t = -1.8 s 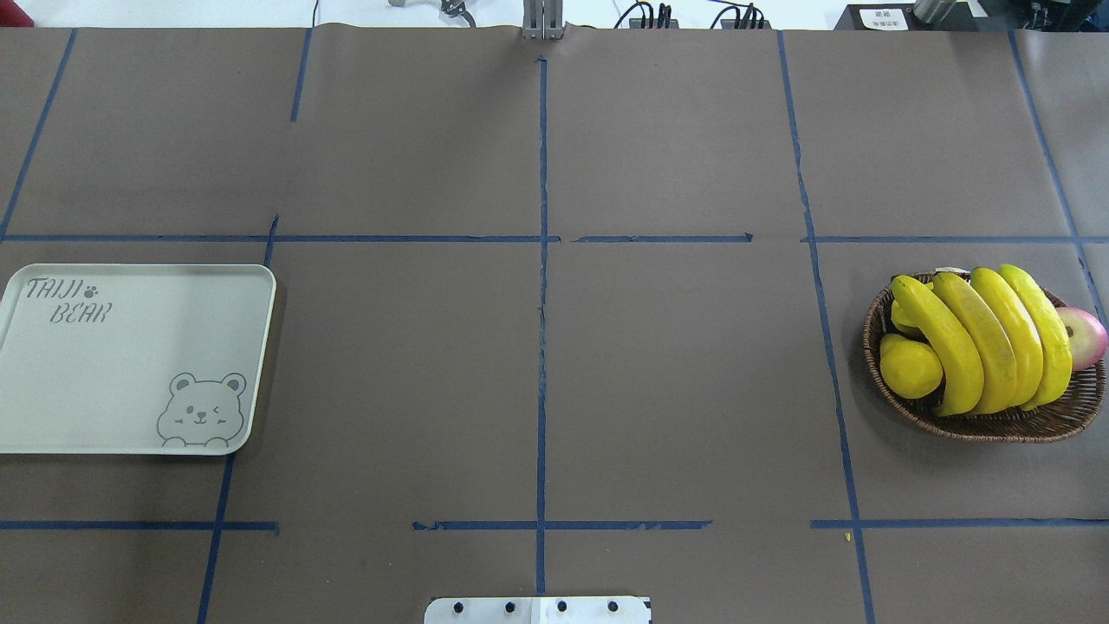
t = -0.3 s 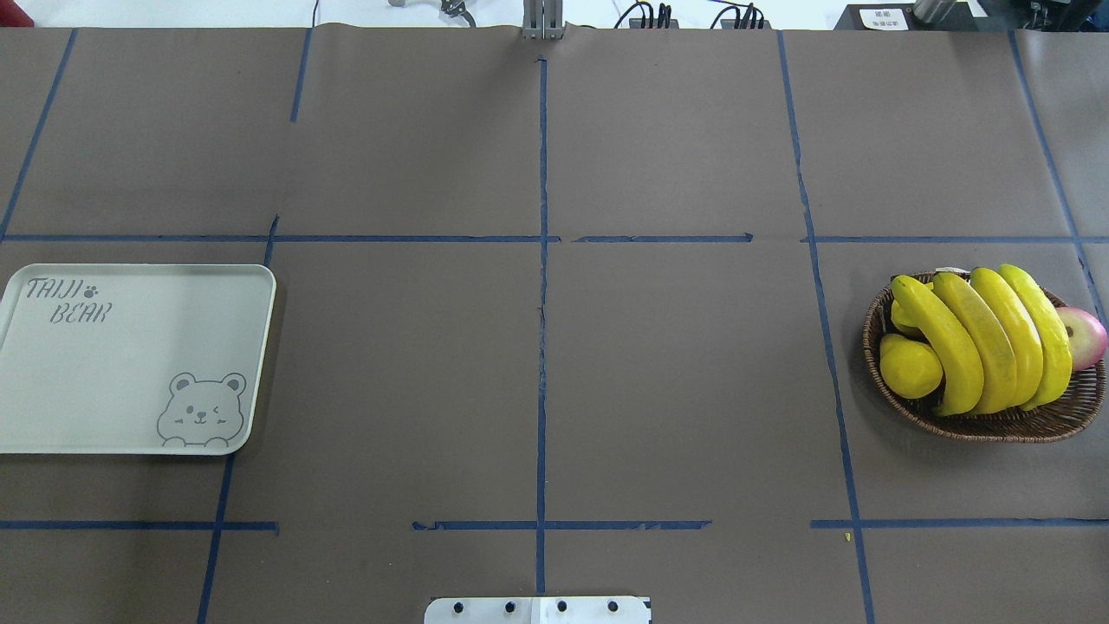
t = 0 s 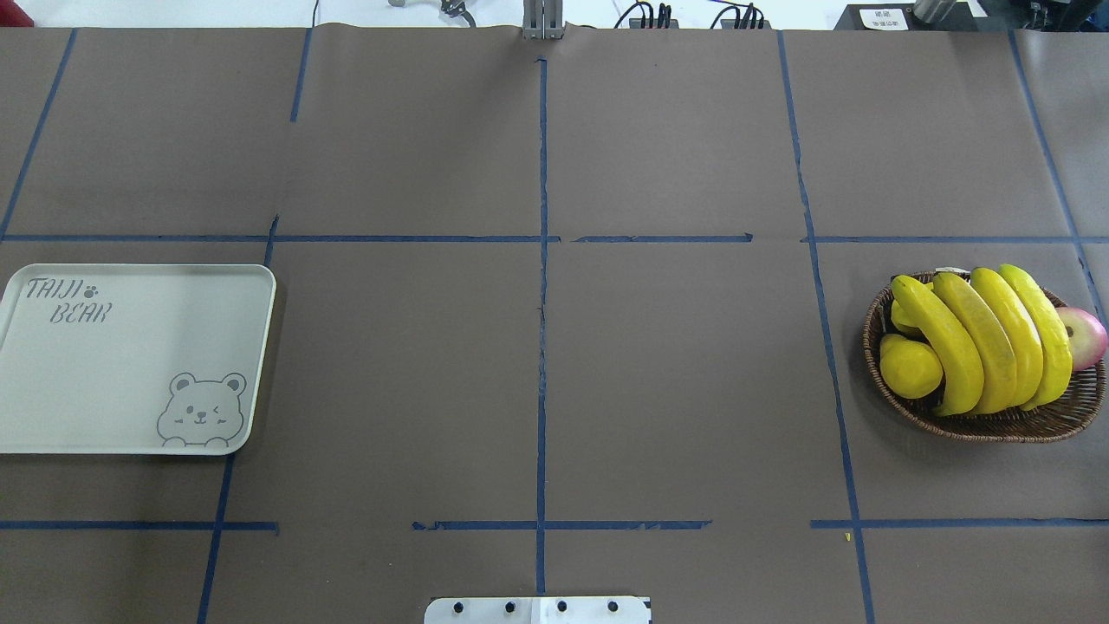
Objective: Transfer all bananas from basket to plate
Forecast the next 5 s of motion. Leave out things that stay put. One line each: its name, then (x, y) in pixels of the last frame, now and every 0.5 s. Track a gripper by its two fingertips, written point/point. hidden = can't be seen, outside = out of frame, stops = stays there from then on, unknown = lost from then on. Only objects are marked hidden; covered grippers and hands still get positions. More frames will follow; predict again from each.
robot's right gripper: outside outside outside outside (1031, 239)/(1090, 234) (991, 289)/(1045, 279) (932, 313)/(987, 301) (910, 339)/(960, 327) (921, 358)/(972, 346) (929, 365)/(980, 353) (926, 368)/(974, 356)

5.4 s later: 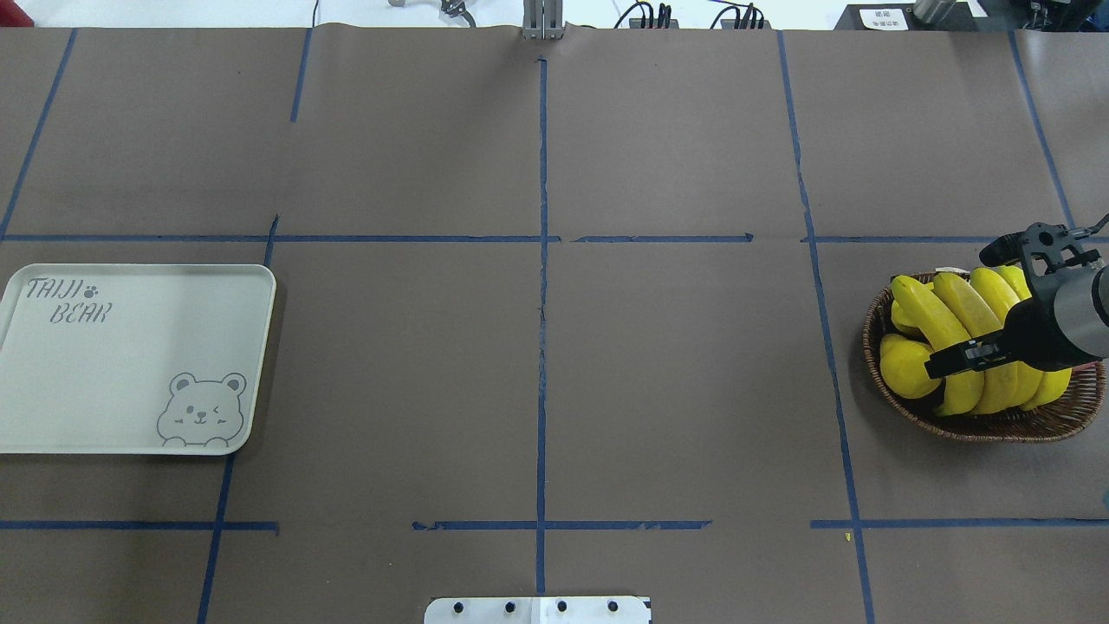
yellow banana: (946, 343) (946, 343) (946, 343) (946, 343) (946, 343) (945, 342) (944, 341) (963, 327) (985, 310) (909, 296) (812, 283)
robot's right gripper: (928, 370)/(976, 358) (931, 371)/(979, 359) (932, 371)/(980, 360) (931, 371)/(979, 360) (931, 371)/(979, 360) (931, 371)/(976, 361) (940, 369)/(968, 363) (950, 363)/(974, 358) (985, 334)/(1007, 332) (959, 310)/(978, 307) (838, 283)/(859, 282)

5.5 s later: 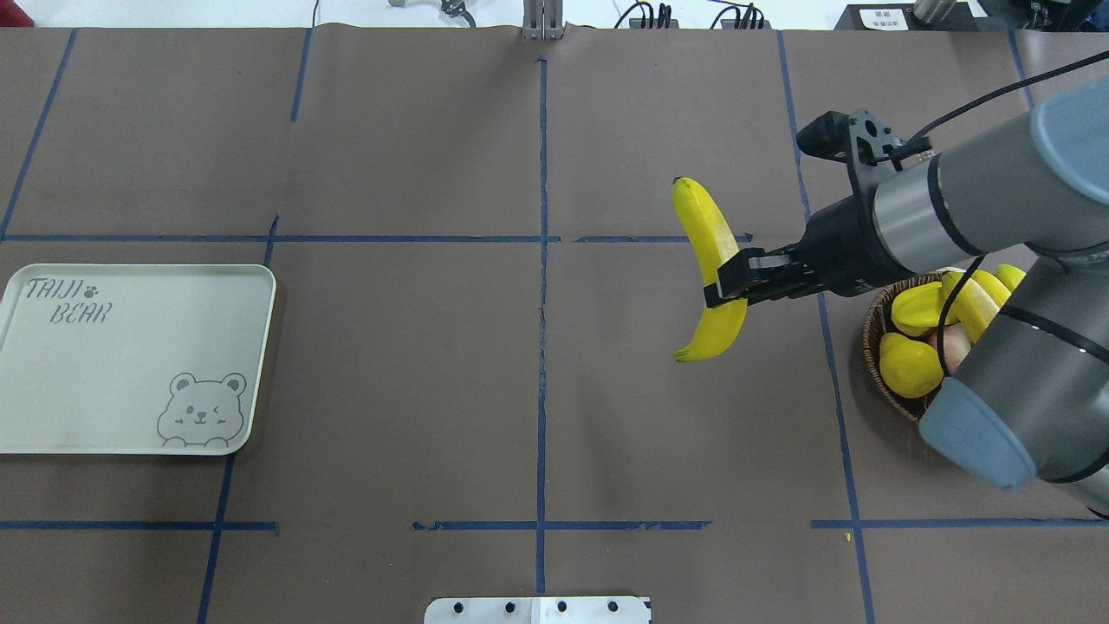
yellow banana: (716, 270) (659, 273) (626, 270) (603, 267) (598, 268) (588, 278) (579, 291) (571, 304) (555, 313) (541, 309) (540, 307)
robot's left gripper: outside outside outside outside/(30, 152) (61, 159)/(97, 126) (154, 137)/(182, 84) (267, 166)/(296, 108) (343, 196)/(377, 140) (422, 224)/(460, 172) (472, 254)/(512, 205) (519, 295)/(562, 250)
robot's right gripper: (707, 298)/(732, 298) (647, 304)/(673, 305) (606, 302)/(633, 305) (593, 299)/(619, 302) (589, 300)/(615, 304) (577, 313)/(603, 317) (570, 320)/(596, 324) (561, 336)/(588, 339) (544, 346)/(571, 349) (530, 341)/(558, 344) (528, 338)/(556, 341)

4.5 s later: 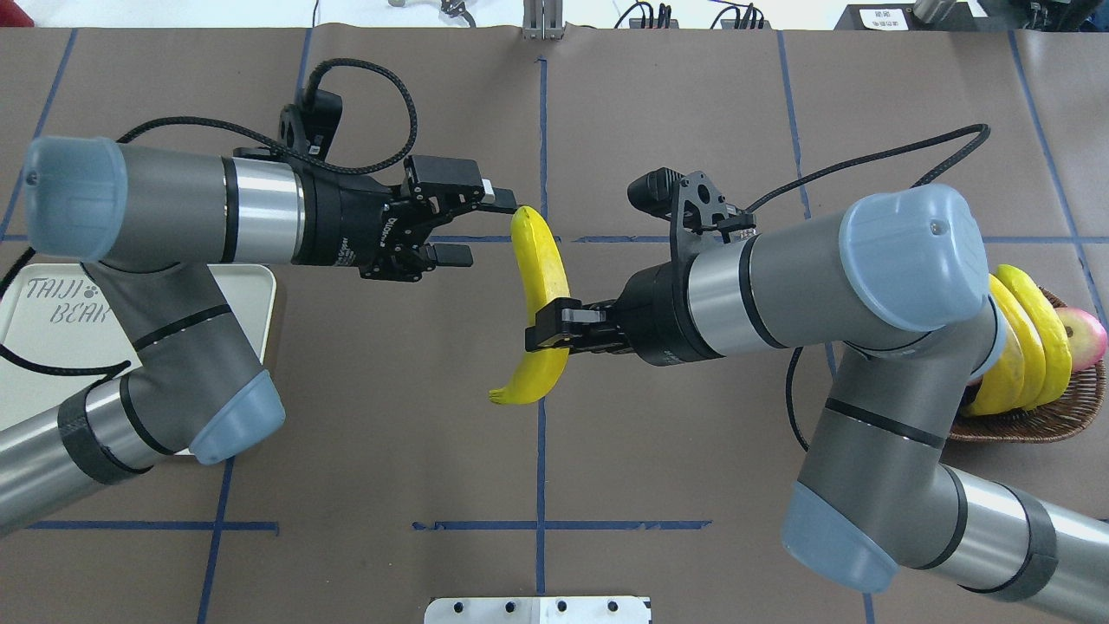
yellow banana: (541, 309) (540, 306) (539, 306) (540, 309) (538, 305) (498, 285) (334, 279) (168, 311) (72, 330) (37, 349) (40, 354)
robot's left gripper: (473, 255)/(514, 206) (519, 296)/(563, 251) (527, 297)/(568, 256) (540, 285)/(565, 260) (543, 279)/(559, 262) (508, 253)/(524, 236) (339, 242)/(355, 230) (161, 289)/(179, 284) (72, 307)/(92, 302) (37, 327)/(58, 322) (27, 329)/(59, 320)
robot's right gripper: (530, 340)/(558, 344) (528, 338)/(556, 341) (528, 339)/(556, 342) (526, 343)/(555, 345) (514, 342)/(574, 348) (516, 336)/(587, 343) (542, 317)/(611, 327) (560, 312)/(627, 323) (594, 297)/(660, 310) (605, 288)/(671, 302) (606, 286)/(671, 301)

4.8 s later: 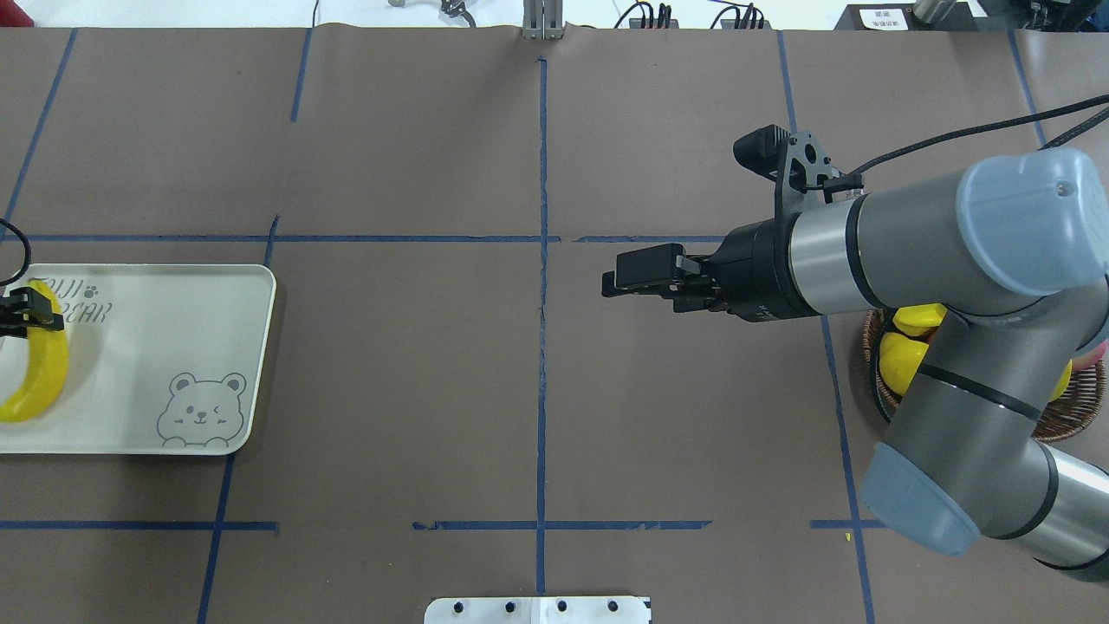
robot's left gripper: (33, 330)/(55, 324) outside/(48, 285) outside outside outside outside outside/(28, 205) (29, 230)/(74, 210) stops
robot's right gripper: (606, 286)/(671, 301) (609, 283)/(674, 298) (663, 254)/(729, 275) (791, 262)/(855, 277) (892, 305)/(953, 304) (983, 327)/(1042, 316) (992, 332)/(1053, 322) (978, 349)/(1035, 339) (978, 356)/(1016, 348) stops

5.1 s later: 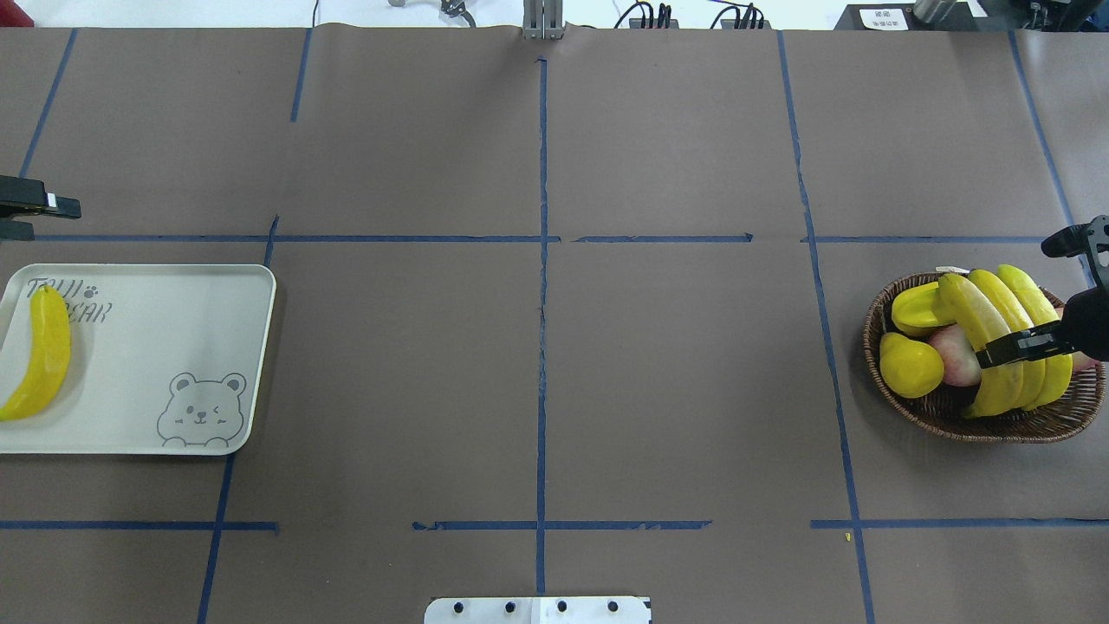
yellow banana: (986, 343) (989, 342) (1004, 330) (912, 296) (771, 287) (616, 298) (552, 314) (534, 320) stops
robot's left gripper: (32, 231)/(77, 211) (33, 232)/(77, 212) (46, 228)/(90, 209) (113, 224)/(155, 204) (221, 196)/(258, 159) (349, 212)/(387, 162) (428, 242)/(466, 188) (478, 280)/(519, 228) (512, 303)/(550, 259) (529, 287)/(546, 268) (526, 285)/(541, 268)
robot's right gripper: (978, 360)/(1014, 353) (981, 358)/(1006, 353) (1002, 342)/(1025, 339) (937, 303)/(957, 301) (771, 289)/(794, 289) (601, 315)/(629, 315) (544, 334)/(574, 333) (522, 342)/(552, 341) (516, 347)/(547, 345) (516, 350)/(549, 348) (505, 350)/(573, 346)

